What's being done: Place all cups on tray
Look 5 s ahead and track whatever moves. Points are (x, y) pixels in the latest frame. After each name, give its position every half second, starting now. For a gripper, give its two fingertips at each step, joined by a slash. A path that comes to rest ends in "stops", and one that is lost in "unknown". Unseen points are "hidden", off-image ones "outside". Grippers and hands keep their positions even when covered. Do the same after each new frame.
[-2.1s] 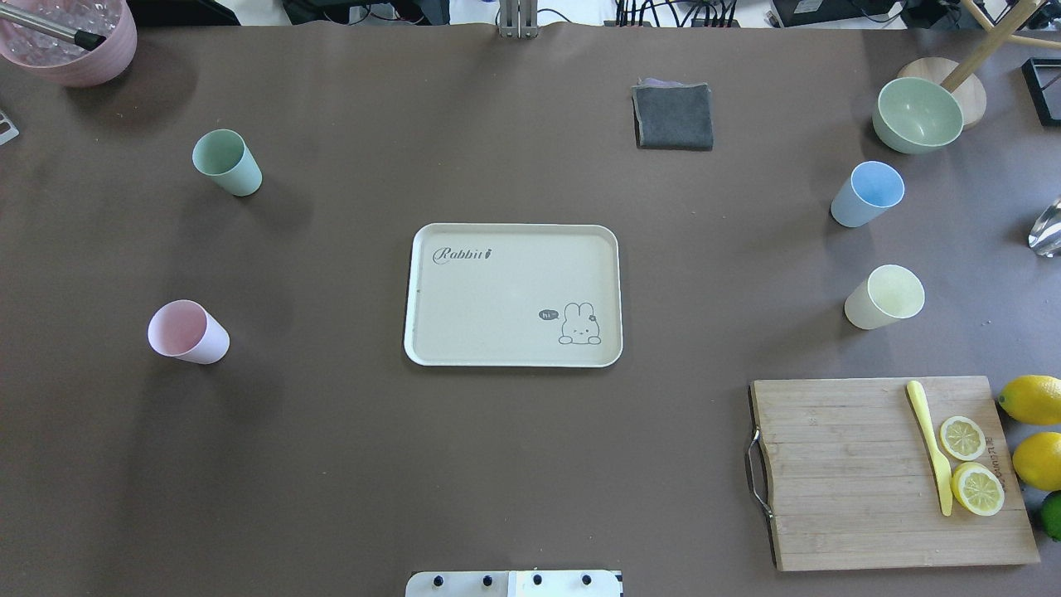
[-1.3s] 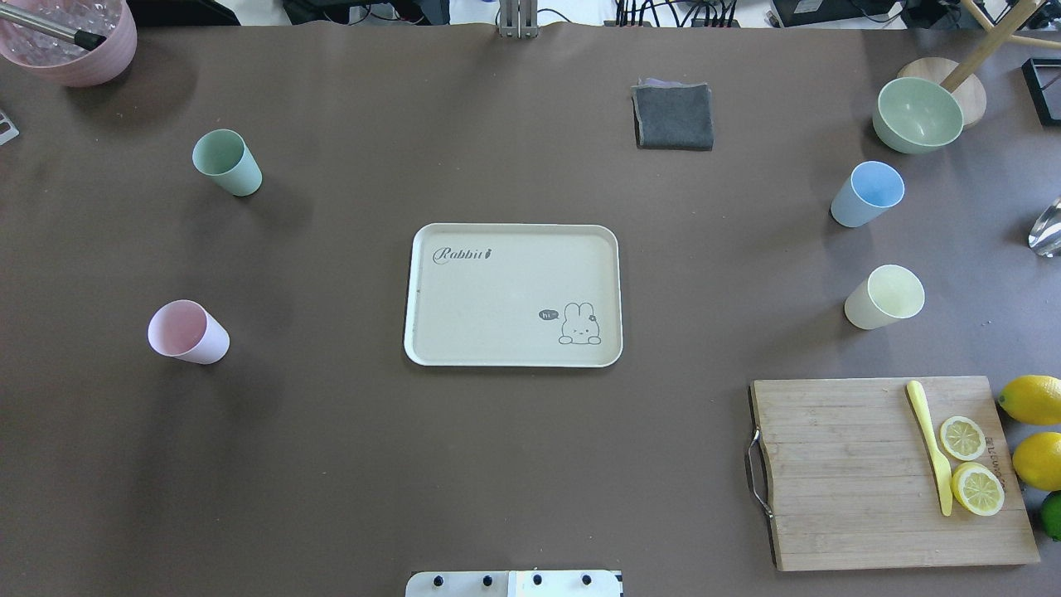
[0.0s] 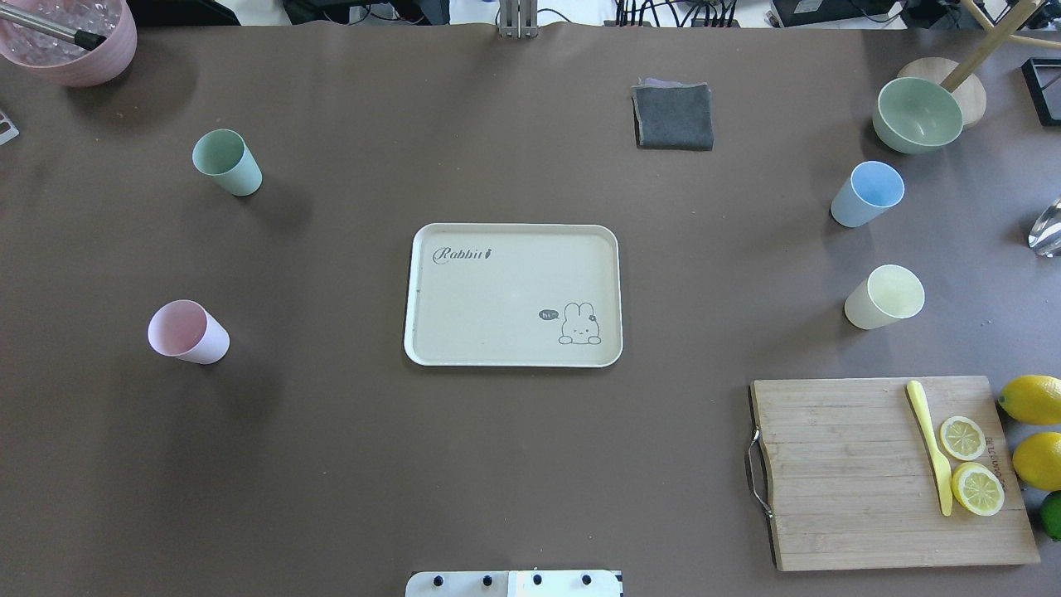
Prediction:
green cup: (227, 163) (227, 163) (227, 163) (227, 163) (227, 163) (227, 163) (228, 164) (259, 161) (334, 166) (415, 206) (453, 231)
robot's left gripper: outside outside outside (54, 99)/(110, 111) (138, 120)/(192, 133) (169, 142)/(213, 154) (198, 164)/(221, 171) (231, 153)/(233, 154) (311, 167)/(313, 166) (409, 219)/(411, 219) (430, 237)/(433, 237)
robot's right gripper: outside outside (985, 150)/(1052, 147) (915, 168)/(980, 166) (903, 177)/(969, 173) (904, 178)/(970, 175) stops

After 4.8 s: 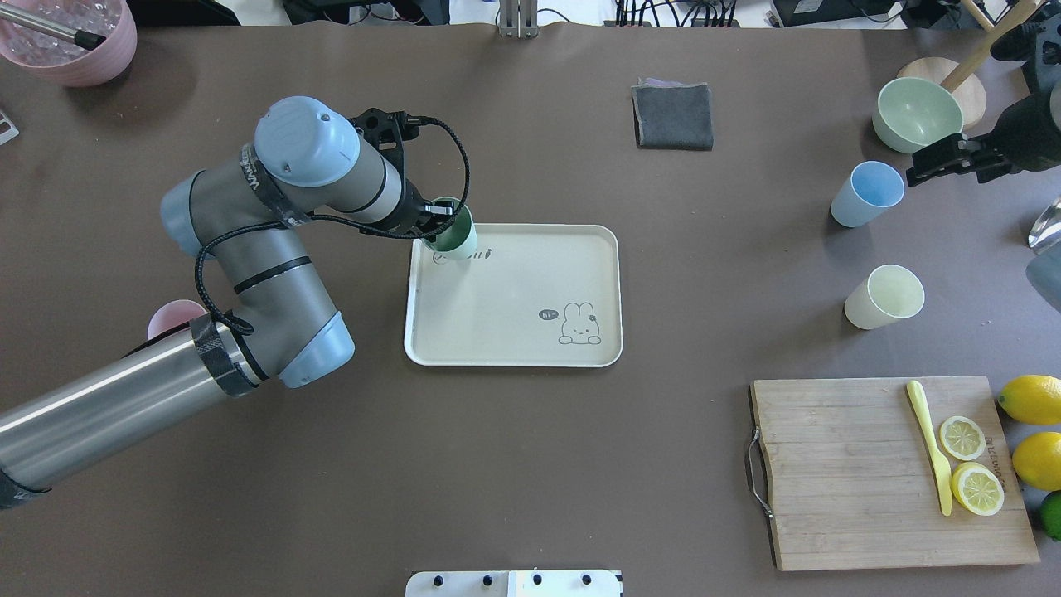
pink cup: (189, 332) (189, 332) (189, 332) (189, 332) (189, 332) (189, 332) (189, 332) (216, 327) (310, 318) (405, 309) (442, 309)
robot's left gripper: (429, 236)/(431, 236) (417, 230)/(447, 228) (327, 208)/(387, 208) (173, 237)/(234, 249) (112, 268)/(171, 286) (126, 288)/(181, 308) (149, 314)/(193, 332) (201, 313)/(204, 314) (312, 287)/(314, 288) (405, 306)/(407, 306) (411, 292)/(437, 294)

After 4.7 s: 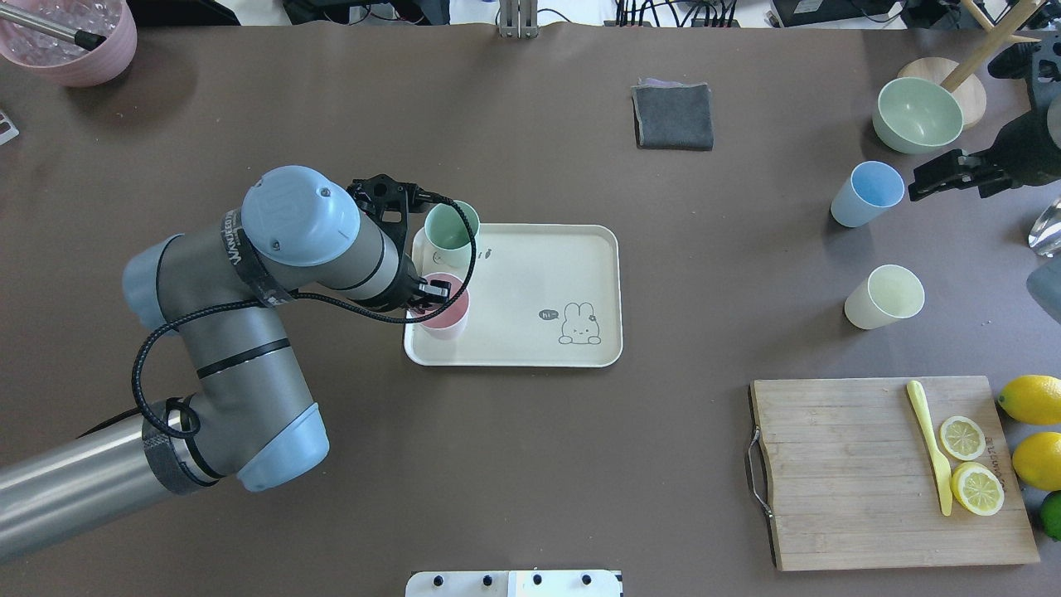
blue cup: (867, 194) (867, 194) (867, 194) (867, 194) (862, 193) (810, 186) (703, 195) (588, 237) (574, 235) stops
robot's left gripper: (417, 306)/(420, 306) (394, 275)/(443, 280) (278, 199)/(340, 210) (237, 184)/(298, 198) (228, 187)/(288, 203) (209, 172)/(270, 187) (181, 162)/(242, 181) stops
robot's right gripper: (913, 194)/(979, 190) (895, 186)/(959, 182) (874, 173)/(935, 168) (883, 189)/(940, 183) (872, 198)/(896, 195) (849, 181)/(851, 181) (715, 200)/(717, 200) (608, 250)/(610, 251) (599, 232)/(607, 233) (590, 209)/(634, 217) (711, 222)/(775, 222)

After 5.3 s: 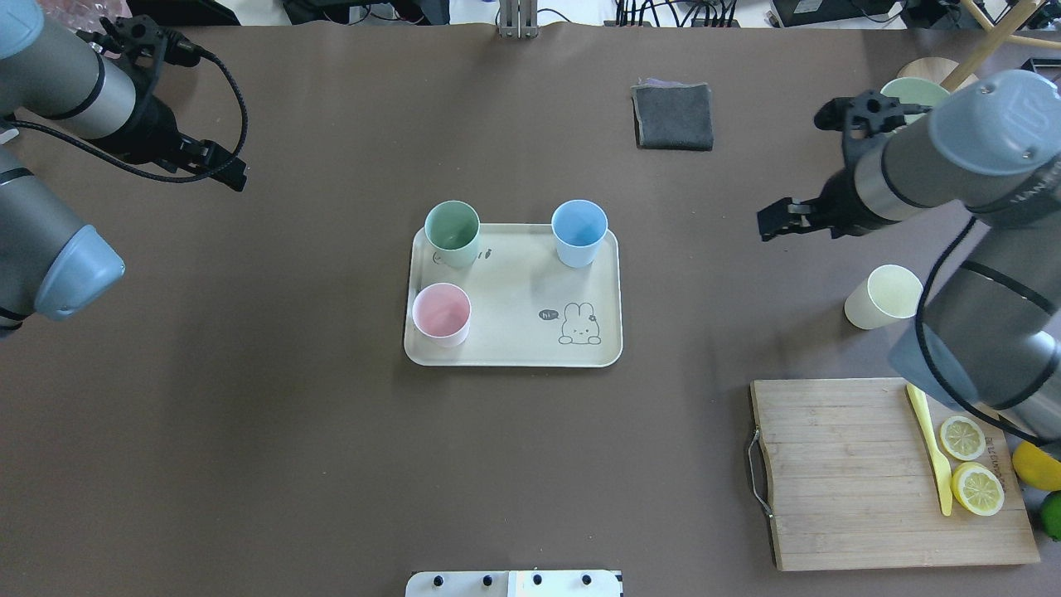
pale yellow cup: (885, 297) (885, 297) (885, 297) (885, 297) (847, 283) (802, 267) (654, 269) (590, 293) stops
robot's left gripper: (179, 166)/(240, 184) (180, 166)/(241, 184) (181, 166)/(242, 183) (183, 165)/(244, 182) (186, 166)/(248, 182) (187, 167)/(249, 183) (187, 168)/(248, 184) (188, 169)/(249, 185) (186, 169)/(247, 186) (84, 149)/(147, 170) outside
robot's right gripper: (794, 242)/(859, 236) (902, 271)/(965, 255) (904, 279)/(965, 268) (877, 288)/(931, 279) (876, 298)/(914, 292) (838, 272)/(840, 272) (683, 272)/(685, 272) (599, 292)/(617, 296) (602, 252)/(661, 263) (787, 174)/(857, 169) (1041, 178)/outside

